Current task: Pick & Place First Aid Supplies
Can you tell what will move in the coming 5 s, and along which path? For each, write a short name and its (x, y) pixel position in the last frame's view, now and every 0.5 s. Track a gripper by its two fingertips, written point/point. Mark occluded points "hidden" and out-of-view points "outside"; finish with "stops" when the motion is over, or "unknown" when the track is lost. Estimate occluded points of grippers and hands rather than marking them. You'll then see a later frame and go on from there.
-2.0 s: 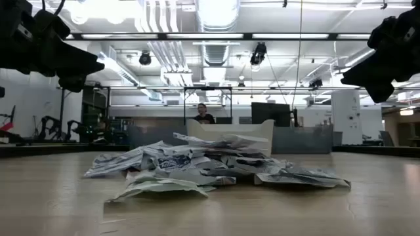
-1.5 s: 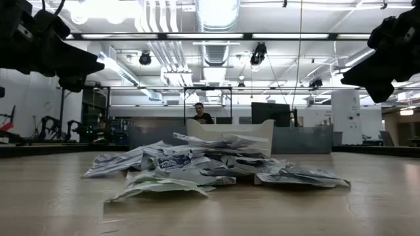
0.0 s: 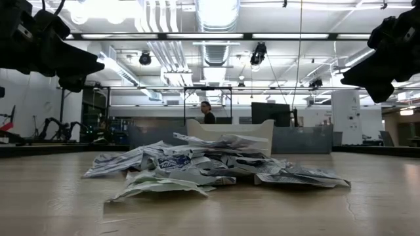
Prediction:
robot's left gripper: (101, 72)/(95, 66) (101, 72)/(95, 66) (104, 71)/(98, 69) (104, 68)/(99, 65) (106, 68)/(102, 65) stops
robot's right gripper: (344, 78)/(342, 83) (343, 78)/(342, 82) (342, 74)/(341, 78) (340, 61)/(339, 67) (320, 59)/(319, 64) (284, 87)/(285, 89) (266, 111)/(269, 112) (270, 128)/(280, 130) (266, 137)/(278, 140) (268, 153)/(283, 155) (264, 153)/(280, 155)

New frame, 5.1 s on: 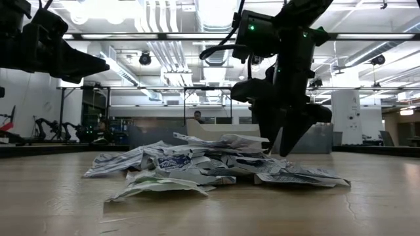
small white packet with blue text: (274, 161) (275, 160) (275, 160) (280, 161) (280, 159) (286, 146) (293, 130) (273, 118) (234, 110) (225, 106) (242, 107)
robot's right gripper: (265, 154)/(281, 156) (261, 157)/(277, 159) (265, 166)/(278, 167) (269, 164)/(276, 164) (269, 159)/(269, 159) (250, 136)/(250, 136) (267, 118)/(267, 118) (259, 112)/(259, 112) (209, 94)/(209, 94) (236, 105)/(236, 105) (248, 95)/(248, 95)

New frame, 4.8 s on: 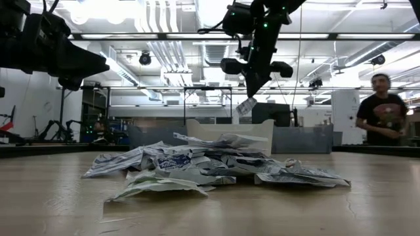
small white packet with blue text: (246, 107) (236, 108) hidden hidden hidden hidden hidden hidden hidden hidden hidden
robot's right gripper: (250, 96)/(250, 96) (237, 100)/(237, 100) (235, 124)/(235, 124) (235, 129)/(235, 129) (233, 133)/(235, 132) (227, 103)/(232, 104) (246, 76)/(249, 79) (277, 81)/(278, 84) (286, 108)/(285, 112) (290, 131)/(289, 133) (280, 149)/(279, 148)

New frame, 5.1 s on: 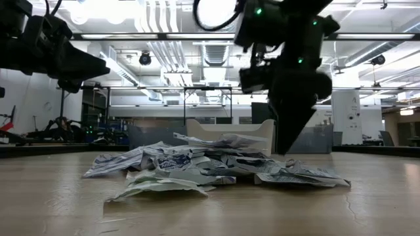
beige wrapped bandage: (294, 167) (294, 167) (294, 167) (292, 162) (293, 160) (307, 146) (271, 80) (251, 70) (240, 77) (231, 83) hidden
robot's right gripper: (278, 157)/(277, 155) (283, 170)/(282, 166) (285, 148)/(285, 146) (301, 165)/(301, 162) (308, 169)/(308, 167) (313, 154)/(313, 154) (279, 96)/(279, 96) (230, 55)/(230, 55) (240, 64)/(240, 64) (234, 93)/(234, 93) (230, 123)/(230, 123)

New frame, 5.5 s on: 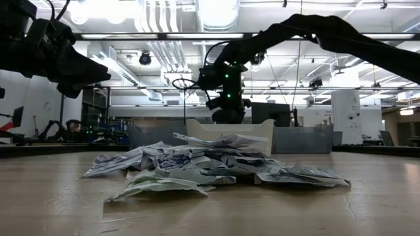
robot's right gripper: (235, 133)/(235, 133) (235, 133)/(235, 133) (238, 118)/(240, 117) (226, 72)/(226, 73) (222, 43)/(222, 43) (238, 74)/(238, 74) (249, 113)/(249, 113) (251, 132)/(251, 132) (240, 133)/(240, 133) (235, 132)/(239, 135) (230, 139)/(236, 142)

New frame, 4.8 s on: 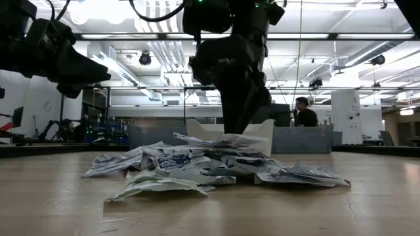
robot's right gripper: (230, 135)/(236, 138) (229, 143)/(236, 146) (234, 150)/(239, 152) (236, 151)/(238, 152) (242, 152)/(243, 153) (253, 154)/(253, 154) (262, 141)/(262, 141) (245, 124)/(246, 127) (250, 118)/(248, 125) (246, 114)/(244, 123) (242, 116)/(240, 124)

